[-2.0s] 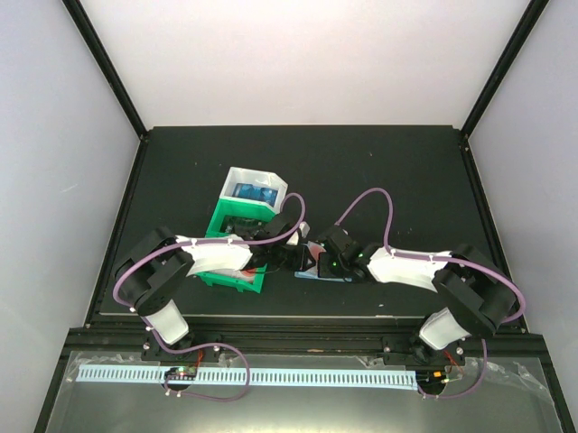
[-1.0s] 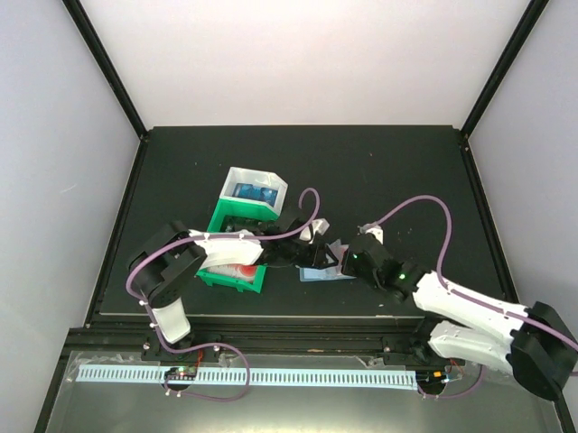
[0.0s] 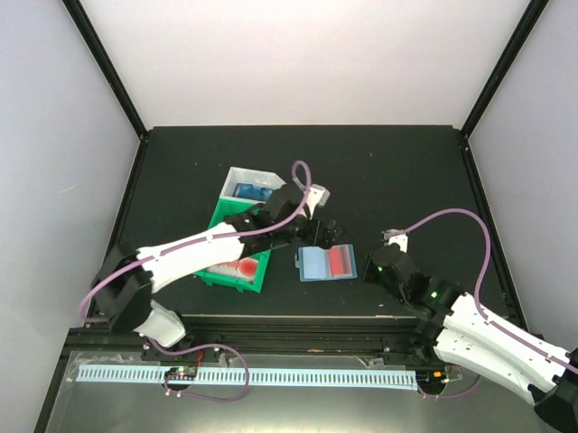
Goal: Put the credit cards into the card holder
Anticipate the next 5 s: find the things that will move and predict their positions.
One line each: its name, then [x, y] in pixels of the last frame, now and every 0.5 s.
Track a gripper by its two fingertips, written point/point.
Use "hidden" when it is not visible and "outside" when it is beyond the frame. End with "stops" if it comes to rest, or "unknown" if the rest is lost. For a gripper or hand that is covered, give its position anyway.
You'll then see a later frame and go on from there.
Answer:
green and white three-compartment bin: [242, 228] [242, 228] [242, 228] [242, 228] [242, 228] [241, 228] [237, 224] [236, 217] stops
black VIP credit card: hidden hidden [247, 227] [247, 227] [247, 227] [247, 227] [243, 224] [242, 217] stops
robot's left gripper: [319, 220]/[345, 231] [258, 196]/[292, 209] [248, 194]/[270, 195] [249, 203]/[266, 202] [218, 235]/[235, 234] [200, 228]/[217, 228] [203, 205]/[215, 206] [207, 181]/[221, 184] [224, 172]/[243, 174] [234, 211]/[249, 212] [233, 216]/[250, 218]
robot's right gripper: [361, 255]/[372, 257] [347, 254]/[369, 256] [344, 240]/[365, 242] [331, 237]/[351, 239] [314, 220]/[333, 219] [318, 216]/[338, 215] [321, 213]/[341, 212] [321, 215]/[341, 214] [321, 211]/[340, 211] [320, 214]/[338, 215] [319, 217]/[337, 218]

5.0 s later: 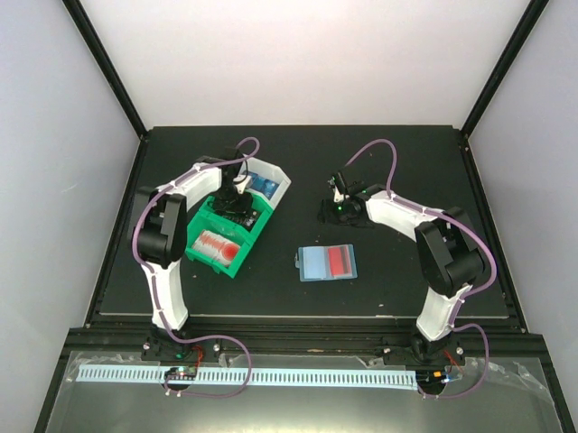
green and white three-compartment bin: [236, 215] [236, 215] [236, 215] [240, 216] [246, 218] stops
black VIP credit card: [241, 215] [241, 215] [241, 215] [245, 216] [254, 218] [257, 219] [257, 219] [259, 210] [263, 195] [283, 192] [290, 182]
blue credit card: [262, 185] [262, 185] [262, 185] [265, 186] [276, 190] stops
robot's left gripper: [233, 216]/[250, 218] [241, 211]/[254, 211] [240, 216]/[250, 215] [245, 216]/[253, 216] [255, 217]/[260, 217] [263, 222]/[268, 221] [264, 226]/[270, 225] [260, 215]/[261, 215] [253, 191]/[254, 191] [274, 185]/[274, 184] [277, 182]/[278, 181]
robot's right gripper: [319, 217]/[337, 218] [319, 220]/[338, 221] [316, 221]/[333, 222] [300, 225]/[316, 223] [296, 224]/[313, 222] [297, 224]/[313, 222] [298, 223]/[314, 222] [299, 224]/[316, 222] [282, 190]/[300, 191] [280, 176]/[290, 189] [290, 181]/[290, 182]

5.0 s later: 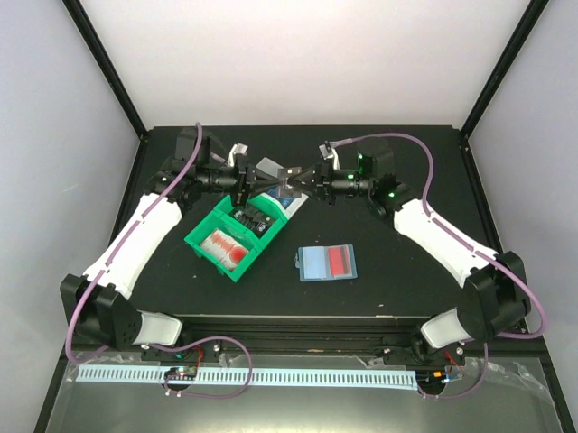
black VIP credit card: [290, 182] [313, 212] [333, 250] [333, 255] [332, 259] [331, 261] [326, 261] [323, 261] stops
robot's left gripper: [277, 183]/[278, 182] [274, 229]/[284, 215] [299, 257]/[312, 256] [306, 259]/[321, 262] [294, 259]/[309, 262] [294, 264]/[304, 266] stops
robot's right gripper: [290, 181]/[290, 182] [313, 209]/[313, 209] [334, 251]/[334, 251] [332, 254]/[332, 254] [331, 256]/[331, 256] [330, 259]/[330, 259] [326, 259]/[326, 259] [319, 260]/[320, 260] [319, 255]/[328, 260] [313, 256]/[324, 262] [309, 258]/[320, 263]

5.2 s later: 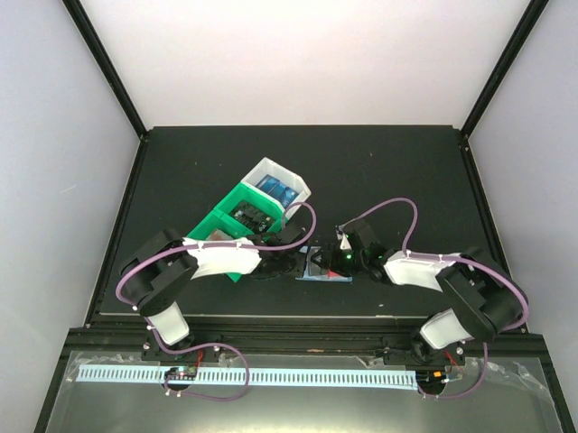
robot's left gripper: [294, 266]/[303, 267] [295, 267]/[300, 268] [295, 268]/[299, 268] [286, 262]/[297, 264] [289, 187]/[308, 193] [283, 186]/[293, 190] [282, 191]/[290, 194] [287, 194]/[290, 195] [292, 194]/[295, 195] [294, 197]/[297, 199] [291, 185]/[292, 185]
robot's right gripper: [312, 258]/[325, 263] [314, 258]/[328, 262] [310, 259]/[323, 263] [319, 246]/[335, 250] [336, 240]/[353, 244] [338, 250]/[356, 254] stops

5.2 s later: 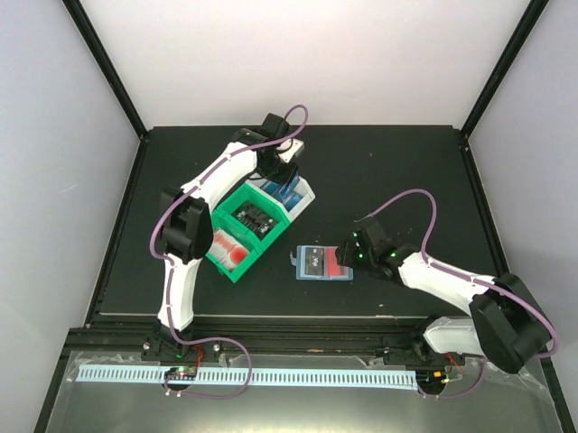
robot's left gripper: [290, 181]/[291, 182] [290, 194]/[291, 195] [290, 197]/[298, 200] [294, 201]/[301, 204] [295, 204]/[300, 206] [298, 201]/[301, 203] stops

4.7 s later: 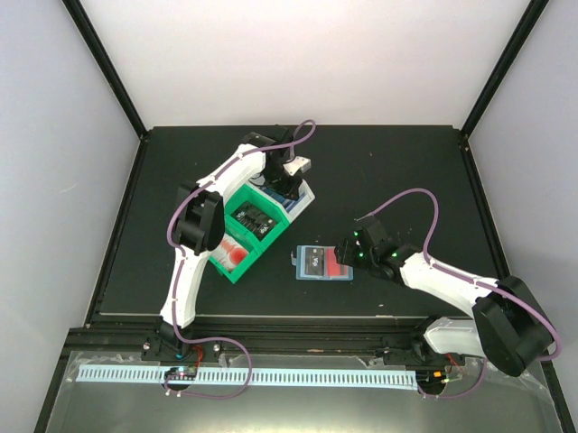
robot's left gripper: [297, 199]/[298, 200] [295, 200]/[297, 201] [292, 199]/[303, 203] [296, 207]/[307, 214] stops

